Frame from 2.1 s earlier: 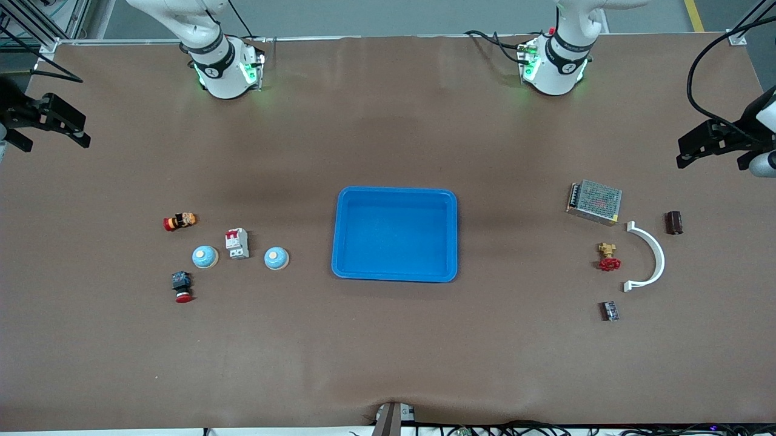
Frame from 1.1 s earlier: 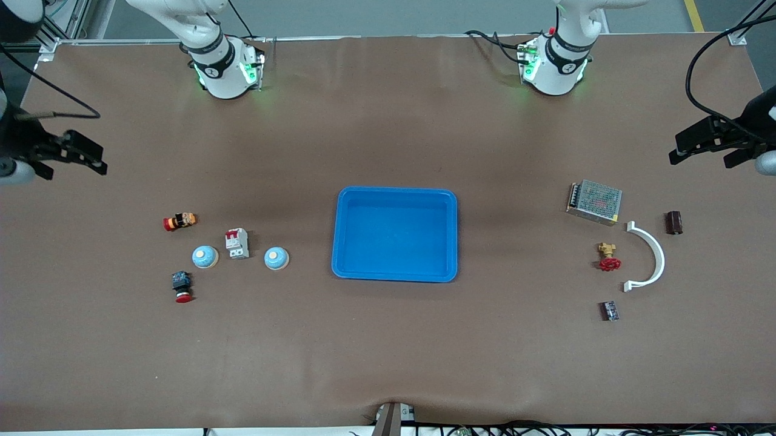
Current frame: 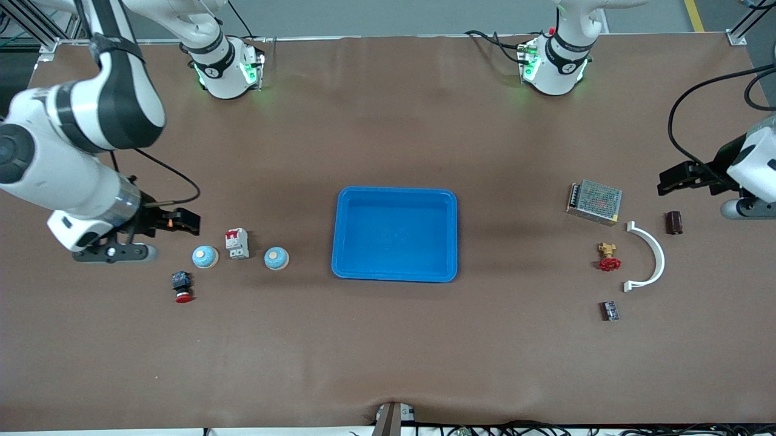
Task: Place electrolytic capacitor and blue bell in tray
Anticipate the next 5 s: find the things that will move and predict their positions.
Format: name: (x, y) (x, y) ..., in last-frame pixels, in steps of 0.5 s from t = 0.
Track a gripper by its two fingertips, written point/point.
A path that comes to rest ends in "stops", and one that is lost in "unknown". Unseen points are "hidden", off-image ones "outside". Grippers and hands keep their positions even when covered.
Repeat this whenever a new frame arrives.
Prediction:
robot's left gripper: (660, 192)/(708, 192) (667, 206)/(712, 208) (670, 203)/(712, 205) (671, 203)/(711, 205) (678, 202)/(717, 205) (676, 211)/(714, 214) (668, 216)/(703, 219) (669, 217)/(703, 220) (668, 222)/(701, 224) stops
robot's right gripper: (156, 233)/(197, 231) (193, 242)/(232, 242) (218, 246)/(255, 246) (230, 258)/(265, 258) (241, 259)/(275, 257) (247, 258)/(280, 256) (252, 259)/(283, 258) (258, 258)/(289, 256) stops

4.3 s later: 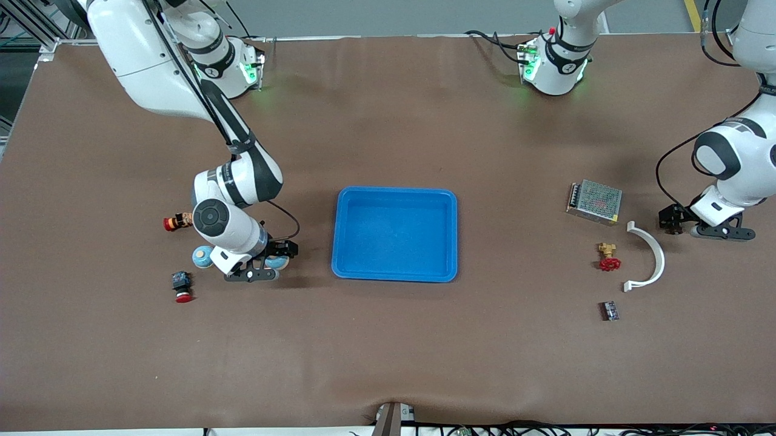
light blue bell: (276, 258) (276, 258) (276, 258) (276, 259) (280, 259) (298, 249) (331, 233) (346, 226) (357, 224) stops
dark brown electrolytic capacitor: (674, 223) (674, 223) (674, 223) (674, 223) (674, 223) (675, 223) (679, 226) (676, 229) (652, 236) (620, 238) (588, 235)
robot's left gripper: (665, 224)/(698, 227) (665, 226)/(699, 229) (664, 224)/(697, 227) (667, 223)/(688, 225) (673, 224)/(684, 225) (674, 226)/(685, 227) (675, 230)/(686, 231) (674, 234)/(686, 234) (648, 241)/(658, 238) (614, 242)/(623, 238) (585, 239)/(594, 234)
robot's right gripper: (260, 257)/(290, 255) (260, 257)/(291, 255) (261, 257)/(291, 255) (266, 258)/(288, 257) (263, 259)/(285, 258) (289, 243)/(312, 246) (320, 225)/(343, 229) (332, 221)/(355, 225) (345, 220)/(366, 223) (350, 219)/(372, 221) (351, 220)/(372, 223)

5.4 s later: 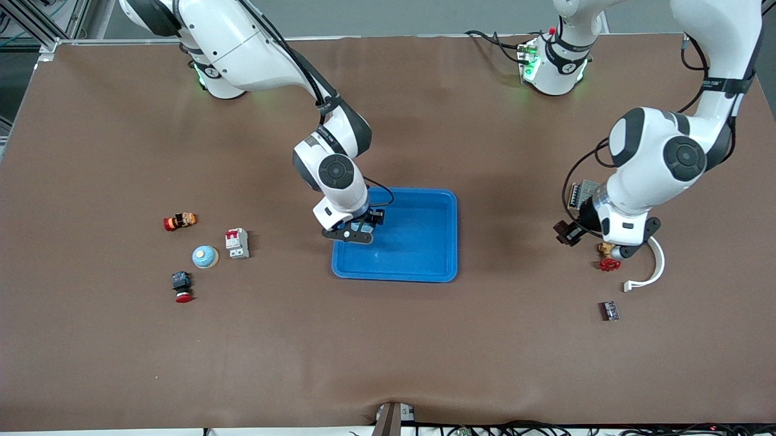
dark brown electrolytic capacitor: (565, 234) (527, 239) (487, 246) (457, 257) (442, 262) (433, 259) (427, 257) stops
robot's left gripper: (562, 240)/(569, 232) (524, 239)/(530, 229) (483, 249)/(486, 238) (458, 260)/(460, 249) (442, 263)/(442, 252) (433, 258)/(433, 248) (427, 257)/(426, 247) (426, 259)/(426, 249) (426, 261)/(426, 250) (426, 264)/(427, 248) (427, 271)/(429, 242)
robot's right gripper: (351, 221)/(373, 224) (347, 216)/(378, 221) (309, 209)/(345, 214) (248, 222)/(288, 223) (197, 239)/(237, 234) (167, 248)/(206, 239) (158, 266)/(193, 253) (161, 274)/(194, 260) (161, 273)/(193, 257) (169, 267)/(200, 251) (172, 263)/(203, 248)

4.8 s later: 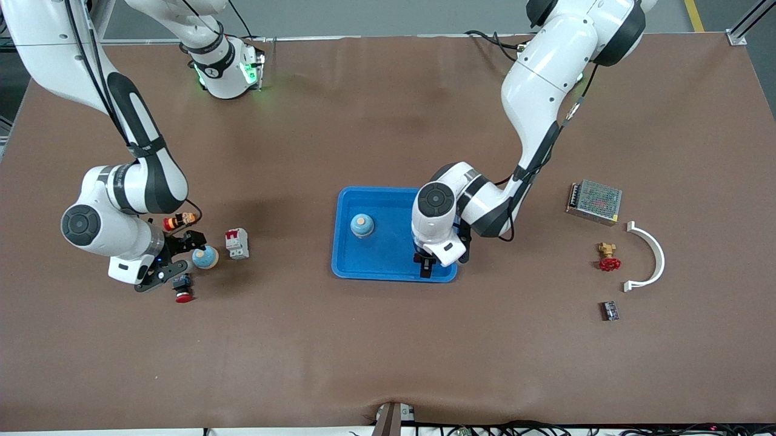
light blue bell: (205, 257) (205, 257) (205, 257) (205, 257) (205, 257) (205, 257) (205, 257) (200, 256) (193, 254) (226, 248) (261, 243)
robot's left gripper: (426, 269)/(428, 241) (428, 274)/(431, 243) (433, 272)/(438, 241) (449, 274)/(462, 244) (473, 274)/(492, 245) (517, 281)/(543, 256) (556, 288)/(586, 266) (584, 288)/(620, 277) (596, 298)/(634, 292) (610, 303)/(647, 297) (605, 303)/(641, 300)
robot's right gripper: (171, 263)/(201, 248) (175, 264)/(205, 248) (177, 266)/(207, 250) (182, 265)/(211, 250) (185, 267)/(214, 252) (187, 267)/(215, 253) (192, 266)/(212, 256) (189, 265)/(209, 254) (171, 262)/(193, 252) (209, 256)/(232, 251) (256, 243)/(280, 242)

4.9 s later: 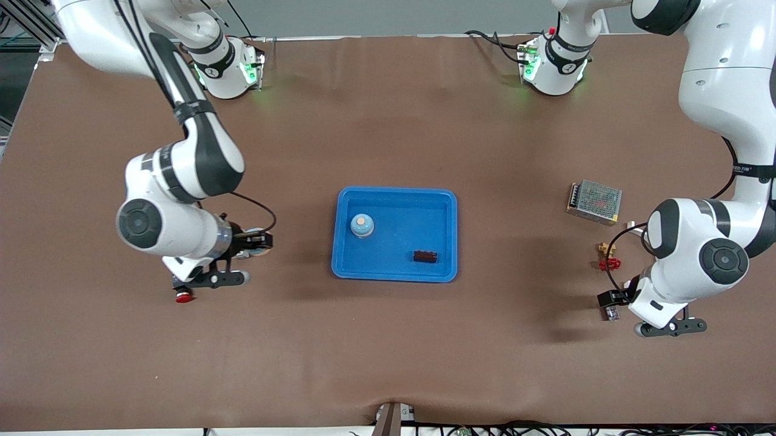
light blue bell: (252, 243) (295, 242) (337, 241) (356, 244) (361, 246) stops
robot's left gripper: (606, 303)/(642, 299) (601, 306)/(637, 305) (599, 308)/(634, 308) (601, 313)/(636, 313) (596, 314)/(629, 314) (596, 315)/(630, 315) (604, 315)/(633, 315) (603, 312)/(633, 311) (601, 312)/(630, 310) (603, 311)/(614, 309) (602, 310)/(613, 308)
robot's right gripper: (246, 246)/(269, 244) (305, 237)/(328, 239) (344, 238)/(365, 242) (343, 243)/(364, 247) (350, 246)/(370, 249) (354, 246)/(374, 249) (354, 246)/(375, 250) (348, 247)/(378, 251) (343, 231)/(375, 236) (323, 199)/(359, 204) (284, 163)/(325, 169)

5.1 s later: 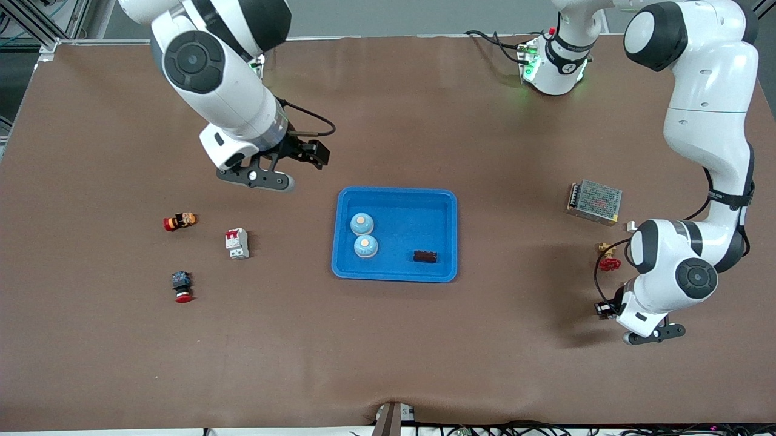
black and grey electrolytic capacitor: (605, 310) (604, 305) (602, 300) (592, 293) (555, 279) (520, 265) (492, 250) (468, 238) (453, 232) (444, 235) (436, 231)
robot's left gripper: (603, 311)/(614, 308) (618, 312)/(628, 306) (610, 302)/(618, 292) (583, 287)/(588, 275) (551, 275)/(552, 262) (511, 265)/(511, 252) (486, 250)/(484, 238) (463, 240)/(461, 228) (451, 234)/(449, 223) (443, 238)/(442, 227) (435, 234)/(435, 223)
robot's right gripper: (279, 157)/(319, 163) (232, 142)/(276, 146) (169, 122)/(217, 122) (113, 123)/(160, 121) (78, 133)/(124, 131) (69, 139)/(115, 137) (65, 138)/(112, 137) (63, 139)/(110, 137) (62, 138)/(109, 136) (59, 137)/(107, 136) (55, 137)/(104, 135)

